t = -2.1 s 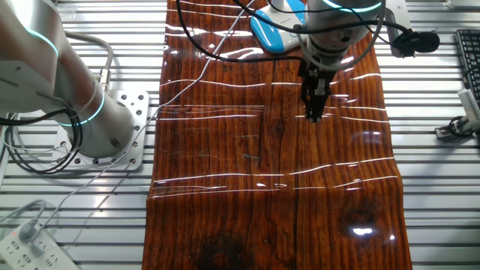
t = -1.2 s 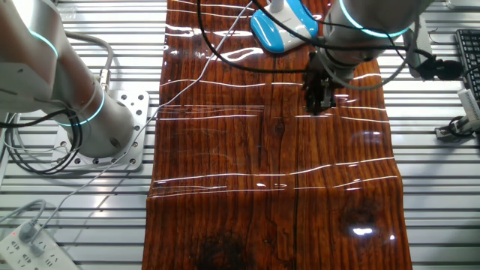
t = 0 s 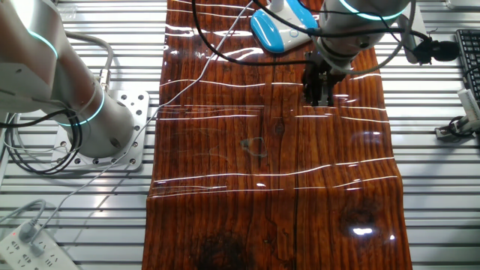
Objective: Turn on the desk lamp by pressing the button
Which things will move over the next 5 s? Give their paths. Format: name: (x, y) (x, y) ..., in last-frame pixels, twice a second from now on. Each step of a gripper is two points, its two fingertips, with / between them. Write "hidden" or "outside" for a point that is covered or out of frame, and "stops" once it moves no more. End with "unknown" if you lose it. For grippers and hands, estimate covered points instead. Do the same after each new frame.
gripper: (306, 101)/(306, 101) (305, 98)/(305, 98) (300, 92)/(300, 92) (300, 87)/(300, 87) stops

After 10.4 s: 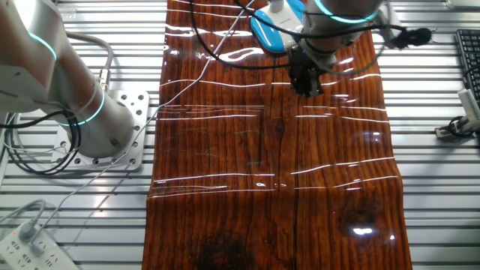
gripper: (293, 91)/(293, 91) (290, 89)/(290, 89) (292, 81)/(292, 81) (292, 75)/(292, 75) (290, 68)/(290, 68) (289, 63)/(289, 63) stops

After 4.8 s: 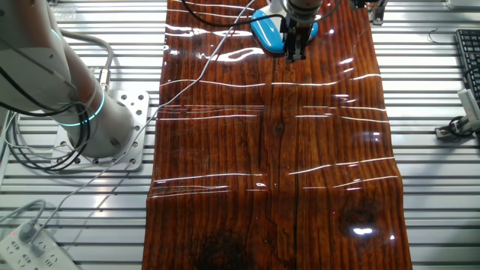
gripper: (290, 62)/(290, 62) (289, 62)/(289, 62) (290, 62)/(290, 62) (290, 62)/(290, 62) (290, 62)/(290, 62) (289, 62)/(289, 62) (290, 62)/(290, 62) (289, 61)/(289, 61) (289, 58)/(289, 58) (290, 56)/(290, 56) (292, 52)/(292, 52)

